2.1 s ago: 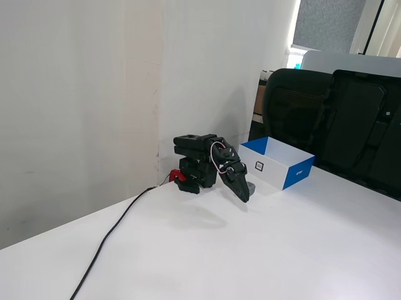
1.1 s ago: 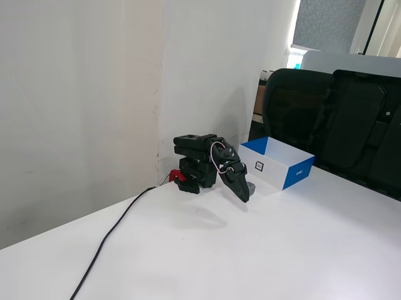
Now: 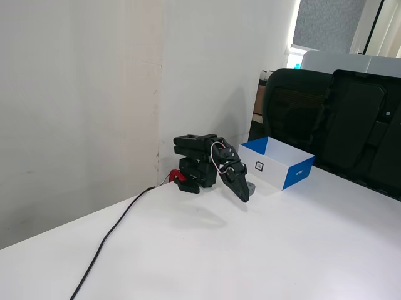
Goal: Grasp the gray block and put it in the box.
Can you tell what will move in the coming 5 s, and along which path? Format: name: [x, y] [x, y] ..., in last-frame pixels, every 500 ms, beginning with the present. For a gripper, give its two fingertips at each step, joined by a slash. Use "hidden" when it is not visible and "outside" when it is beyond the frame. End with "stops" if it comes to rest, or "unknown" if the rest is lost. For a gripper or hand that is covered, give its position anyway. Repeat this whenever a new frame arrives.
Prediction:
black robot gripper: [245, 202]/[247, 201] [237, 202]/[241, 201] [240, 196]/[243, 195] [246, 186]/[250, 185] [246, 180]/[250, 179] [242, 174]/[245, 174] [242, 178]/[249, 176] [242, 182]/[252, 179] [241, 186]/[254, 182] [240, 189]/[252, 186] [239, 191]/[251, 187]

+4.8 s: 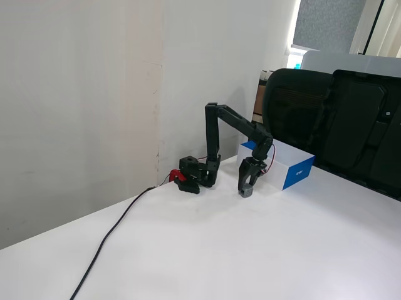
gray block: [246, 191] [245, 191] [253, 186] [270, 170] [273, 151] [271, 145] hidden hidden hidden hidden hidden
black robot gripper: [239, 191]/[251, 187] [239, 191]/[251, 187] [247, 187]/[258, 182] [265, 171]/[275, 166] [268, 153]/[275, 146] [267, 148]/[272, 141] [269, 150]/[278, 142] [278, 149]/[282, 146] [283, 155]/[286, 154] [277, 163]/[280, 162] [263, 176]/[266, 175]

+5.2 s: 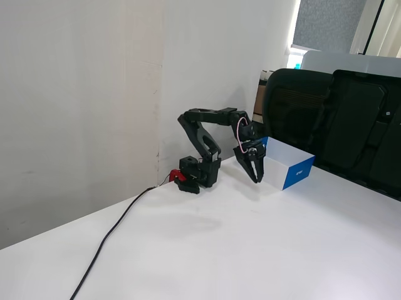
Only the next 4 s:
black robot gripper: [256, 183]/[259, 182] [248, 195]/[251, 194] [242, 199]/[246, 197] [237, 205]/[241, 204] stops

